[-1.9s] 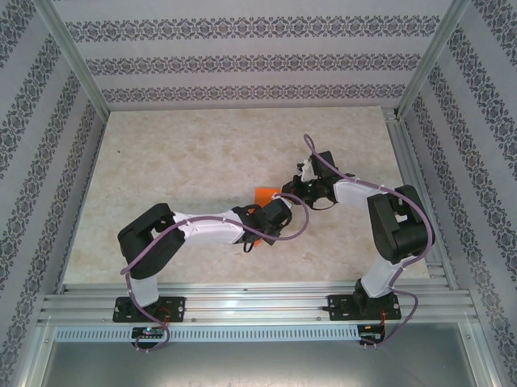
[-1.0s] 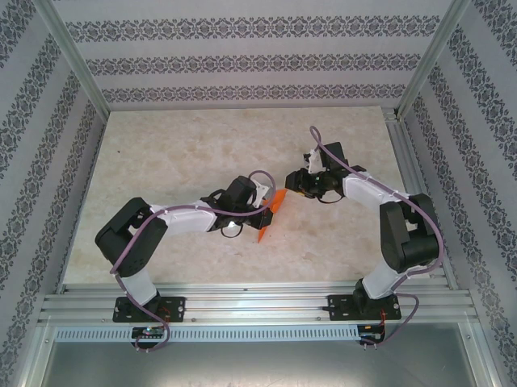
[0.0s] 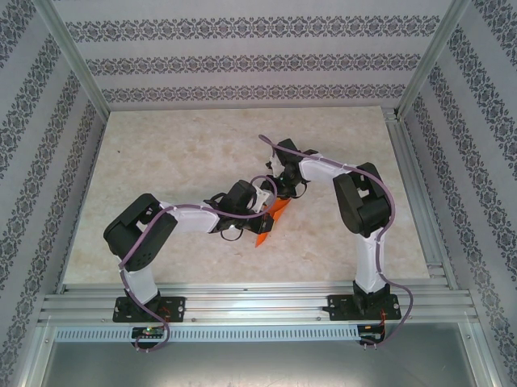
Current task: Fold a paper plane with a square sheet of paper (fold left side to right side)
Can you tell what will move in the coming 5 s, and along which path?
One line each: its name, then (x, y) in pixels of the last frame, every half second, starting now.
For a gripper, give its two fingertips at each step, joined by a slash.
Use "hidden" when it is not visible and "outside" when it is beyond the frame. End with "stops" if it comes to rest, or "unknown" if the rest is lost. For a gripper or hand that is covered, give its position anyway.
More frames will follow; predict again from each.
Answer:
robot's left gripper: (272, 225)/(273, 226) (268, 224)/(269, 224) (267, 219)/(269, 220) (265, 222)/(267, 223) (267, 223)/(270, 224) (263, 220)/(272, 224) (261, 233)/(274, 243) (261, 234)/(276, 246) (259, 227)/(273, 236) (259, 223)/(271, 229) (260, 224)/(272, 229)
robot's right gripper: (262, 199)/(269, 199) (262, 199)/(269, 199) (262, 199)/(270, 199) (262, 199)/(269, 199) (266, 191)/(276, 192) (296, 197)/(307, 200) (302, 196)/(314, 200) (302, 198)/(314, 203) (299, 197)/(310, 202) (294, 196)/(304, 203) (286, 201)/(295, 207)

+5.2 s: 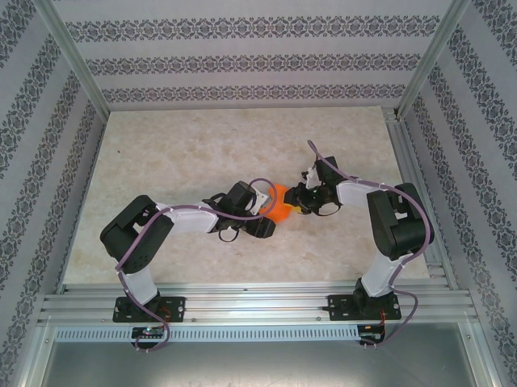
orange paper sheet: (274, 209) (272, 209) (271, 209) (274, 209) (276, 209) (278, 208) (281, 210) (283, 211) (283, 209) stops
robot's left gripper: (260, 224)/(272, 229) (258, 209)/(272, 217) (260, 216)/(273, 228) (260, 216)/(272, 228) (264, 220)/(268, 224) (267, 222)/(270, 224) (272, 224)/(274, 226) (273, 224)/(275, 225) (274, 222)/(276, 223) (275, 220)/(277, 221) (277, 218)/(279, 219)
robot's right gripper: (283, 203)/(288, 207) (284, 205)/(284, 205) (284, 204)/(284, 204) (284, 204)/(284, 204) (284, 203)/(284, 203) (299, 189)/(304, 192) (302, 202)/(302, 202) (302, 204)/(302, 204) (302, 204)/(302, 204) (302, 201)/(302, 201) (301, 200)/(301, 200)

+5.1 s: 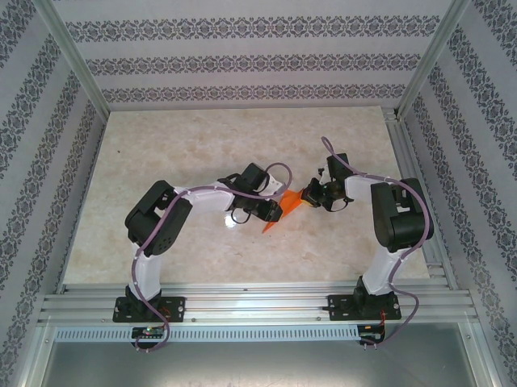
robot's left gripper: (277, 215)/(280, 217) (276, 209)/(283, 212) (279, 212)/(282, 214) (282, 215)/(284, 216) (280, 211)/(285, 214) (281, 204)/(286, 207) (280, 204)/(285, 207) (283, 210)/(284, 211) (286, 212)/(286, 212) (282, 211)/(284, 212) (282, 213)/(283, 214)

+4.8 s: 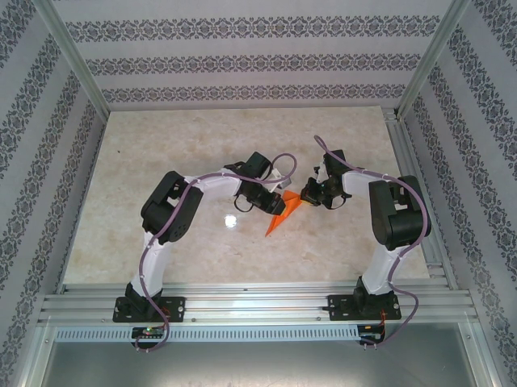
robot's right gripper: (301, 201)/(301, 201) (301, 201)/(301, 201) (301, 201)/(301, 201) (301, 201)/(301, 201) (301, 200)/(301, 200) (297, 194)/(297, 194) (284, 204)/(284, 204) (284, 205)/(284, 205) (293, 201)/(293, 201) (292, 200)/(292, 200) (288, 204)/(288, 204)

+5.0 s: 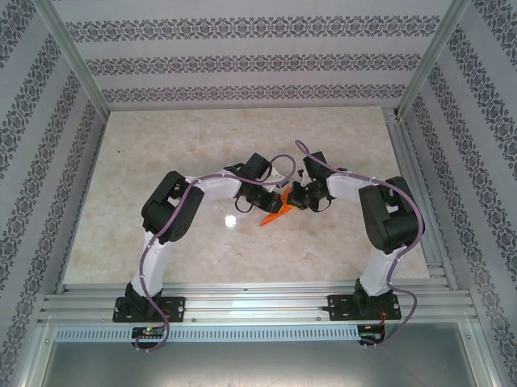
robot's left gripper: (280, 210)/(280, 210) (269, 205)/(274, 208) (276, 211)/(279, 212) (277, 221)/(280, 222) stops
robot's right gripper: (288, 204)/(288, 204) (288, 205)/(288, 205) (288, 205)/(288, 205) (288, 205)/(288, 205) (288, 205)/(288, 205) (288, 205)/(288, 205) (292, 203)/(292, 203) (285, 205)/(285, 205) (282, 213)/(282, 213) (289, 206)/(289, 206) (304, 191)/(304, 191)

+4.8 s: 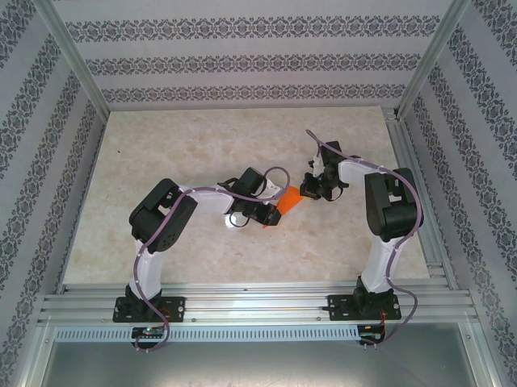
robot's left gripper: (278, 221)/(279, 222) (277, 222)/(279, 222) (277, 222)/(279, 223) (274, 222)/(275, 223) (262, 228)/(264, 229) (254, 229)/(255, 230) (277, 213)/(278, 213) (275, 216)/(276, 216) (294, 225)/(294, 226) (285, 216)/(285, 216) (277, 217)/(278, 218)
robot's right gripper: (301, 196)/(301, 196) (315, 183)/(315, 183) (280, 207)/(280, 207) (280, 210)/(280, 210) (281, 210)/(281, 210) (282, 208)/(282, 208) (288, 193)/(288, 193) (294, 199)/(294, 199) (305, 200)/(305, 200) (303, 205)/(303, 205) (295, 209)/(295, 209)

